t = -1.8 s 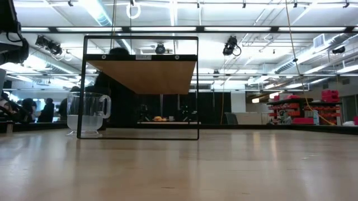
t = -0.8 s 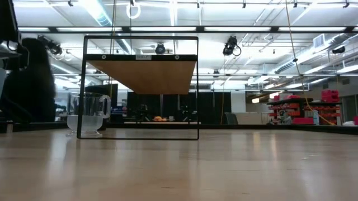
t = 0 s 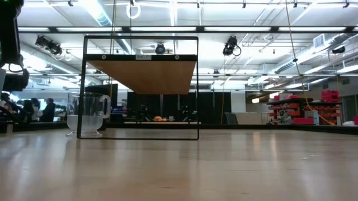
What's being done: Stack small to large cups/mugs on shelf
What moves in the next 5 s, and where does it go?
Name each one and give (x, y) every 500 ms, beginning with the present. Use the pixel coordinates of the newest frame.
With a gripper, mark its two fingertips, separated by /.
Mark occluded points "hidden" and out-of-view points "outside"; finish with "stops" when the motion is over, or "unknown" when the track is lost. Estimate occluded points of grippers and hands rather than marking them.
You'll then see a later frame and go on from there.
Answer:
robot's left gripper: outside outside (73, 1)/outside (73, 5)/(72, 1) (74, 7)/(73, 3) (66, 15)/(66, 11) outside outside outside outside outside

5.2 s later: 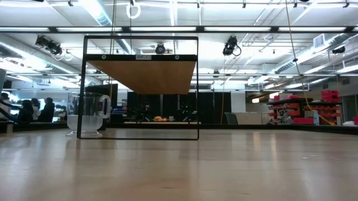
clear plastic mug with handle: (88, 114) (88, 114) (88, 114) (88, 114) (88, 114) (88, 114) (88, 114) (88, 114) (87, 113) (89, 105) (95, 70)
robot's left gripper: outside outside (46, 19)/(46, 15) (53, 45)/(54, 43) (67, 70)/(70, 67) (73, 84)/(77, 81) (76, 92)/(81, 89) (76, 100)/(82, 98) (79, 100)/(82, 99) (81, 98)/(81, 98) (66, 72)/(66, 72)

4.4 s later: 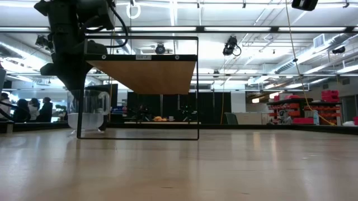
clear plastic mug with handle: (87, 112) (94, 77) (100, 41) (110, 15) (135, 28) (146, 33) (150, 41) (152, 46) stops
robot's left gripper: (81, 99)/(81, 99) (67, 81)/(67, 81) (66, 30)/(66, 30) (98, 9)/(98, 9) (126, 20)/(126, 20) (129, 27)/(129, 27) (133, 33)/(133, 33) (135, 36)/(135, 36) (136, 36)/(139, 35) (133, 35)/(138, 33) (116, 24)/(121, 22)

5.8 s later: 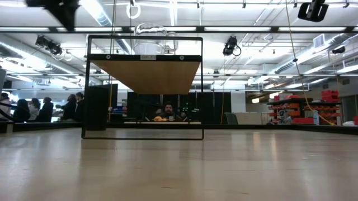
robot's left gripper: (73, 32)/(75, 32) (26, 33)/(28, 32) outside outside (5, 34)/(7, 30) outside outside outside outside outside outside

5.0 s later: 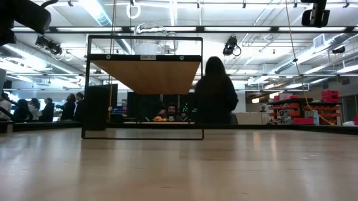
grey-blue cup: (2, 83) (2, 83) (2, 83) (3, 75) (9, 44) hidden hidden (150, 6) (159, 19) (159, 27) (156, 35)
robot's left gripper: outside outside outside outside (6, 19)/(6, 18) outside outside outside (148, 19)/(149, 18) (150, 28)/(150, 28) (142, 45)/(143, 45)

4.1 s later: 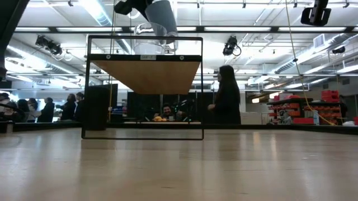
grey-blue cup: (162, 22) (158, 29) (155, 36) (152, 43) stops
robot's left gripper: (150, 21)/(150, 20) (148, 33)/(149, 33) (141, 47)/(142, 46) (141, 51)/(141, 51) (143, 51)/(145, 50) (144, 51)/(146, 50) (142, 51)/(146, 49) (146, 34)/(150, 32) (131, 33)/(134, 32) (107, 51)/(110, 51) (90, 74)/(92, 74)

